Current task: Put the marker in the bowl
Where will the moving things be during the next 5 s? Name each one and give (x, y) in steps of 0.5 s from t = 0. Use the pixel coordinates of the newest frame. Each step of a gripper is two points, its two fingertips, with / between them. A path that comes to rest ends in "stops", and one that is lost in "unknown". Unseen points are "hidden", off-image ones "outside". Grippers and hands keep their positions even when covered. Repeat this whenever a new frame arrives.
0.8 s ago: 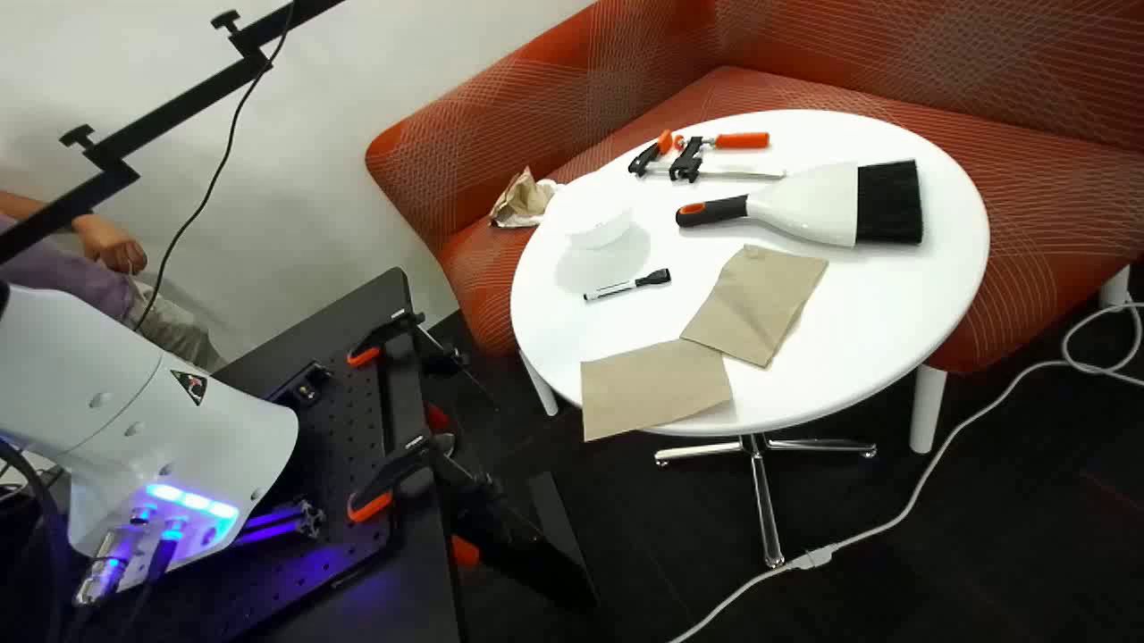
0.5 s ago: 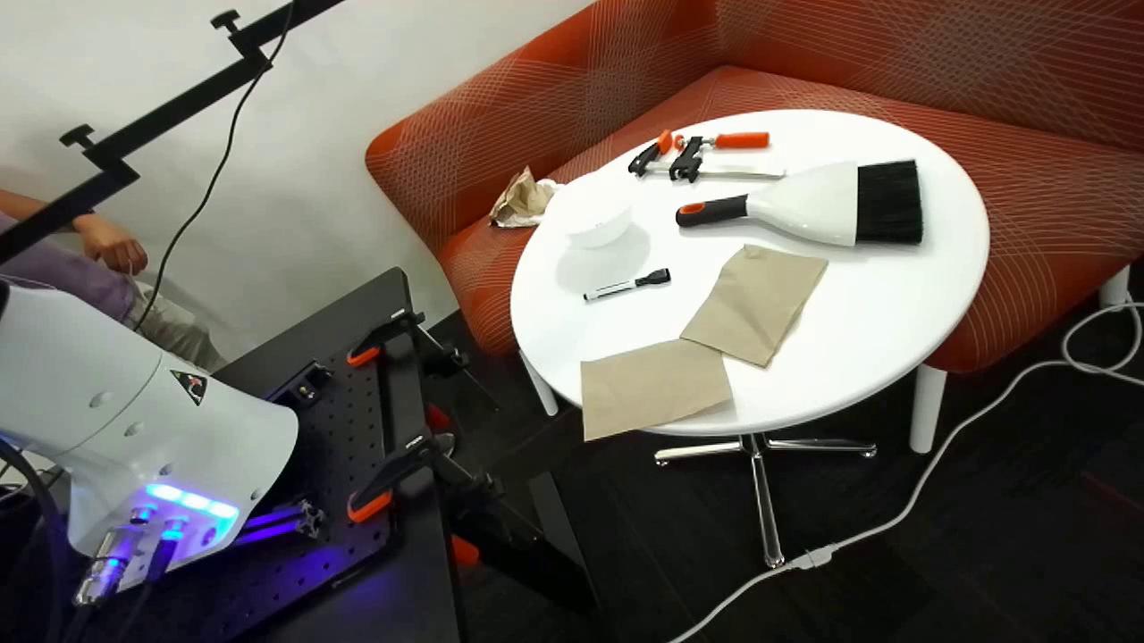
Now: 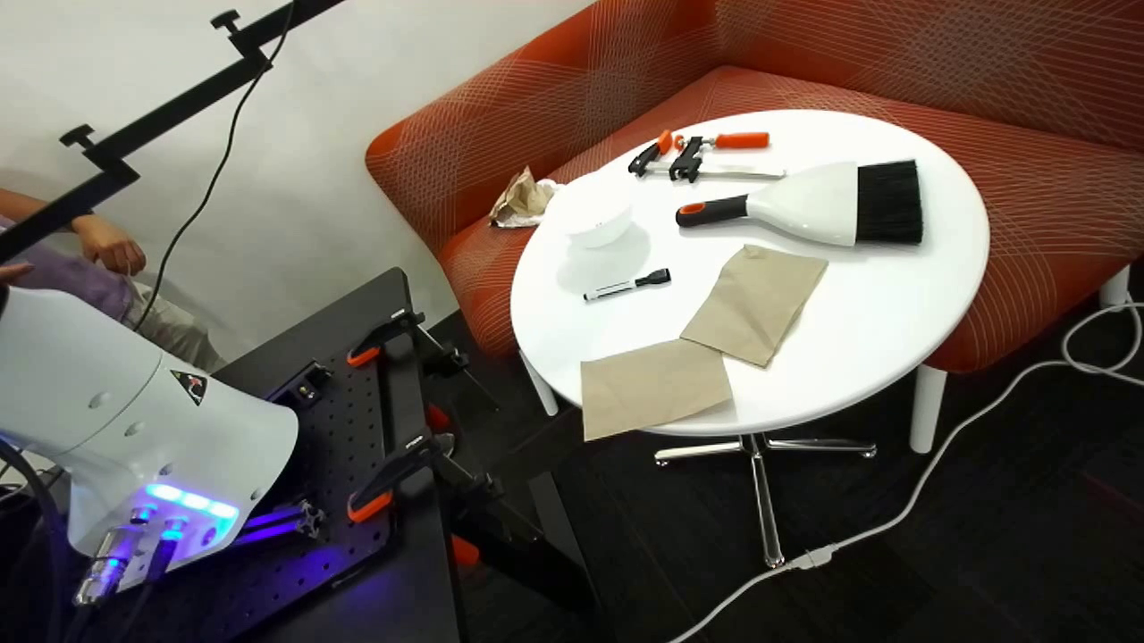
black and white marker: (627, 284) (627, 284) (627, 284) (627, 284) (627, 284) (627, 284) (627, 284) (627, 283) (627, 283) (624, 272) (609, 223)
gripper: outside (484, 29)/(466, 24) (533, 133)/(522, 113) (557, 222)/(550, 190) (560, 237)/(553, 203) (579, 252)/(573, 216) (609, 271)/(600, 232) (634, 290)/(623, 251) (647, 296)/(639, 269) (647, 278)/(645, 271) (638, 231)/(635, 225)

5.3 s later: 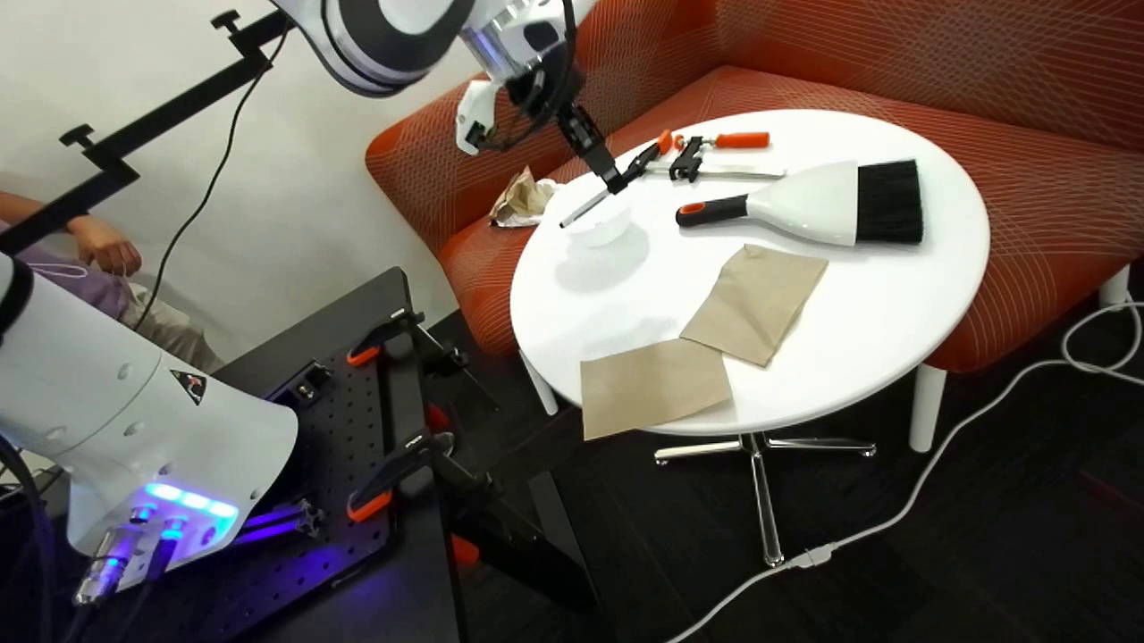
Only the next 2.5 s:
black and white marker: (601, 197) (589, 170) (579, 171) (581, 173) (600, 182) (615, 197)
gripper: (621, 188)/(618, 183) (602, 134)/(598, 132) (583, 140)/(578, 138) (595, 163)/(589, 161) (608, 163)/(599, 160) (613, 163)/(585, 153)

